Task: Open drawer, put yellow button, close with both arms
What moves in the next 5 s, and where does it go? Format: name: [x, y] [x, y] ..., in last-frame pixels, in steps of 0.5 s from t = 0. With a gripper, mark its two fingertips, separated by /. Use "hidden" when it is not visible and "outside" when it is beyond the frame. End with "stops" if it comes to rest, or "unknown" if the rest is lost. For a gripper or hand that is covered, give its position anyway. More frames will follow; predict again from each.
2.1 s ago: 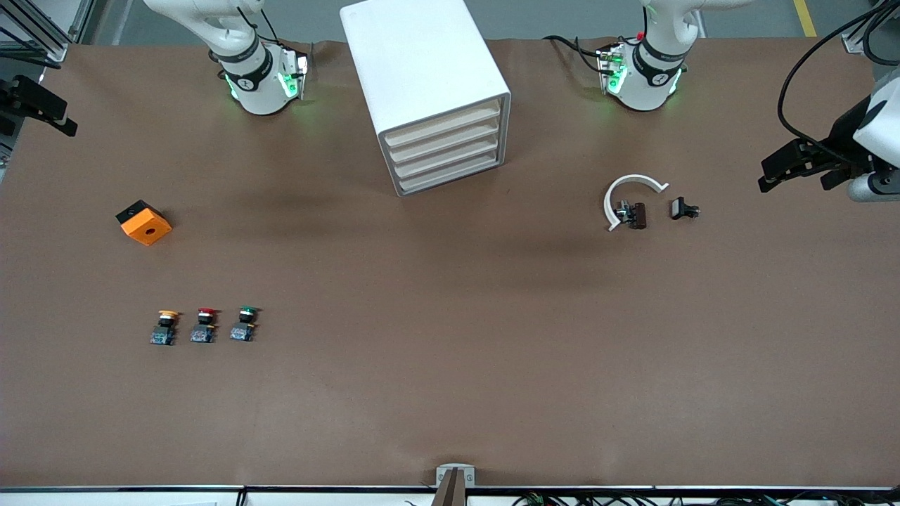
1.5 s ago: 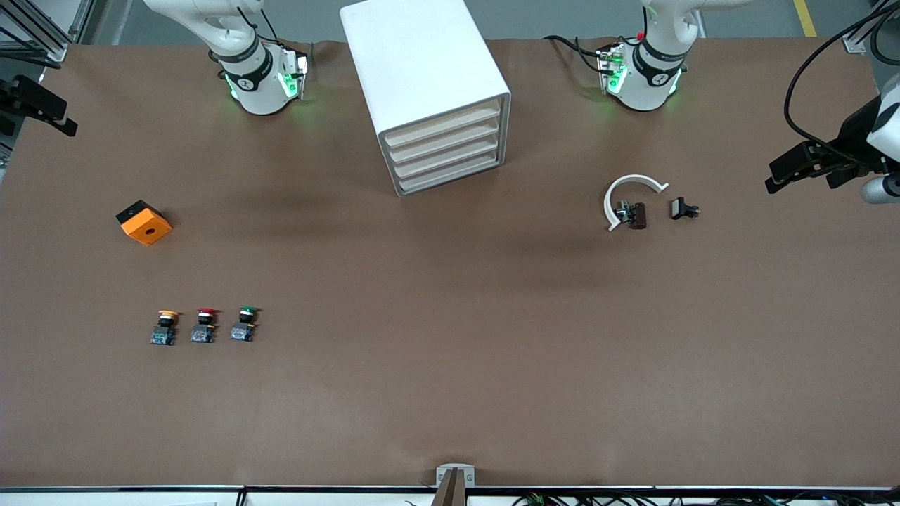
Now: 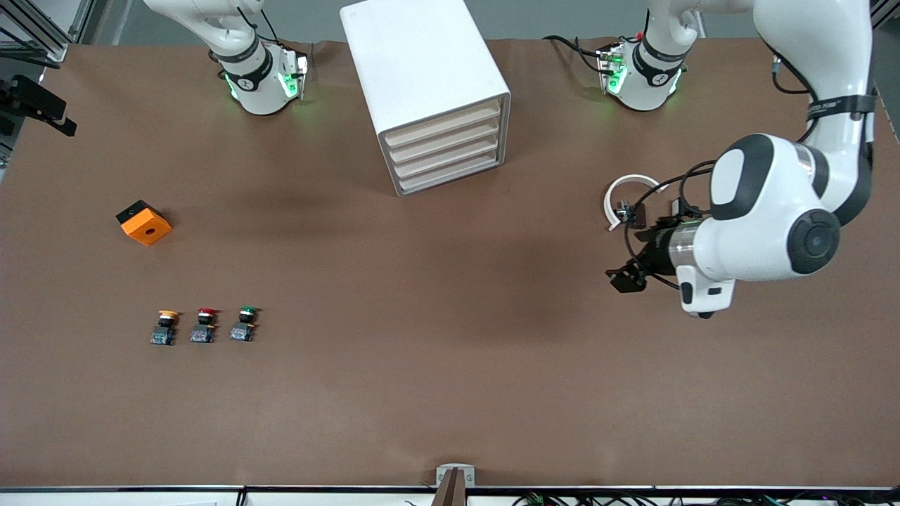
white drawer: [429, 79] [429, 79] [429, 79] [429, 79] [429, 79] [429, 79] [429, 79] [429, 79] [434, 91] [443, 117] [450, 136]
robot's left gripper: [611, 273]/[637, 238] [559, 240]/[580, 201] [532, 200]/[547, 165] [507, 173]/[518, 143] [485, 146]/[491, 125] [476, 136]/[479, 119] [466, 123]/[467, 108] [465, 107]/[465, 105] [470, 116]/[470, 114] [481, 141]/[481, 138] [488, 167]/[488, 163]
robot's right gripper: [14, 130]/[72, 131] [11, 130]/[69, 131] [11, 130]/[69, 131] [11, 129]/[69, 131] [14, 133]/[71, 134] [31, 191]/[82, 195] [37, 264]/[85, 269] [89, 312]/[130, 316] [128, 328]/[165, 333] [141, 332]/[177, 336] [145, 332]/[179, 336]

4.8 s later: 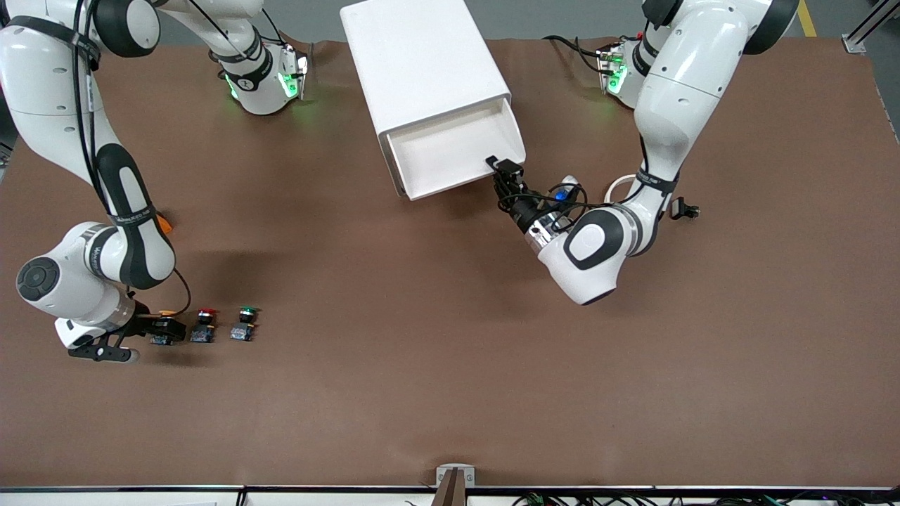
white drawer: [449, 132] [451, 142] [454, 151] stops
yellow push button: [165, 327] [162, 323] [159, 319] [172, 299] [277, 251] [376, 203] [431, 166] [451, 154] [463, 164] [465, 168] [468, 172]
robot's left gripper: [487, 159]/[488, 155] [491, 184]/[491, 179] [493, 190]/[494, 180] [493, 206]/[500, 176] [506, 224]/[521, 187] [534, 246]/[563, 213] [579, 279]/[612, 253] [571, 312]/[605, 288] [580, 315]/[619, 296] [554, 306]/[597, 293] [543, 284]/[586, 273]
robot's right gripper: [143, 332]/[179, 336] [153, 334]/[174, 336] [156, 332]/[171, 334] [166, 305]/[182, 309] [272, 257]/[288, 266] [365, 207]/[381, 218] [414, 169]/[429, 181] [434, 154]/[447, 166] [447, 166]/[459, 179] [456, 164]/[468, 177] [452, 153]/[477, 178]

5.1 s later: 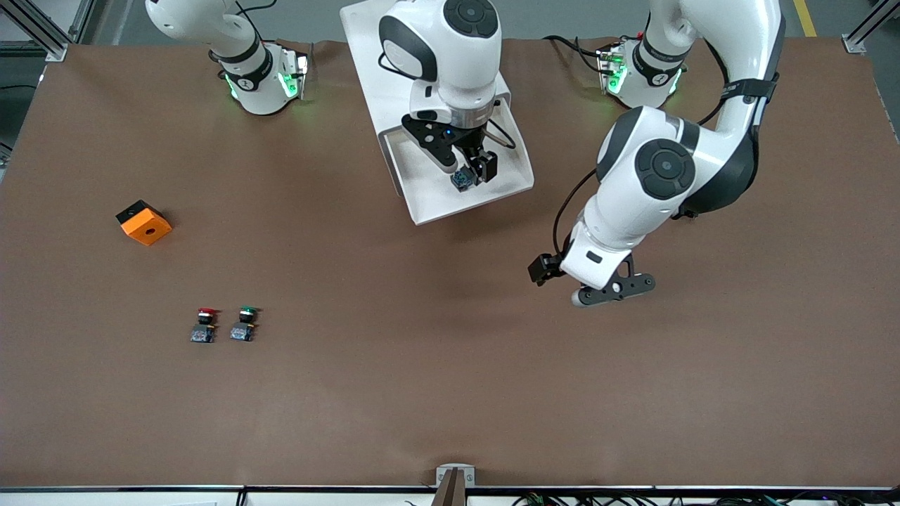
white drawer: [456, 156] [456, 156] [456, 156] [456, 156] [454, 154] [446, 134] [436, 100] [430, 81] stops
robot's left gripper: [539, 281]/[582, 271] [522, 270]/[565, 262] [494, 256]/[536, 248] [465, 238]/[506, 229] [445, 219]/[485, 211] [428, 201]/[468, 191] [413, 177]/[450, 166] [404, 167]/[440, 152] [403, 156]/[437, 139] [406, 158]/[439, 140] [443, 211]/[477, 191]
robot's right gripper: [448, 152]/[477, 180] [383, 164]/[423, 190] [223, 208]/[276, 223] [54, 241]/[111, 246] outside/[39, 235] [13, 237]/[66, 237] [14, 233]/[69, 233] outside/[55, 197] [2, 179]/[63, 175] outside/[55, 161] outside/[58, 148]

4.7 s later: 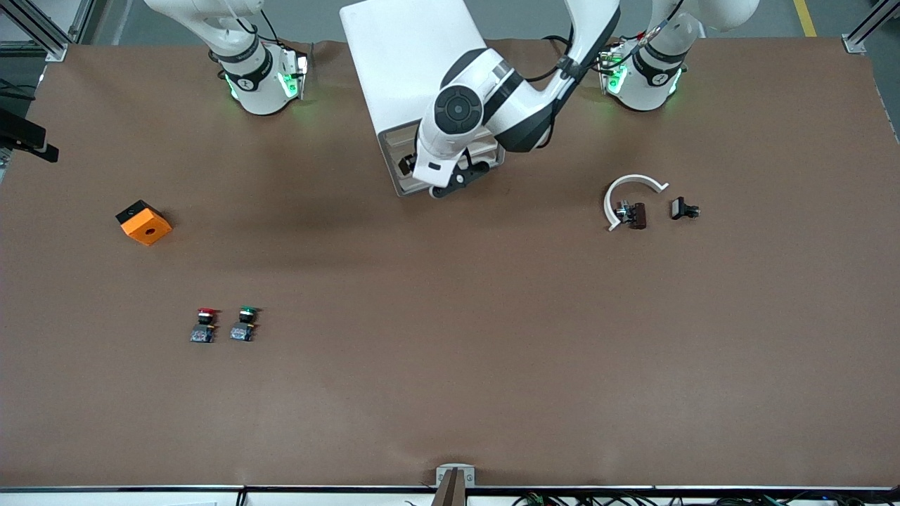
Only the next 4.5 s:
robot's left gripper: [413, 168]/[447, 150] [465, 232]/[499, 210] [535, 255]/[575, 240] [609, 238]/[652, 234] [670, 221]/[713, 225] [743, 206]/[791, 208] [786, 184]/[841, 186] [801, 185]/[861, 188] [792, 189]/[853, 191] [786, 178]/[848, 179]
robot's right gripper: outside/[55, 156] [3, 147]/[61, 145] [11, 148]/[69, 146] [10, 149]/[68, 148] [9, 148]/[68, 146] [4, 143]/[64, 141] stops

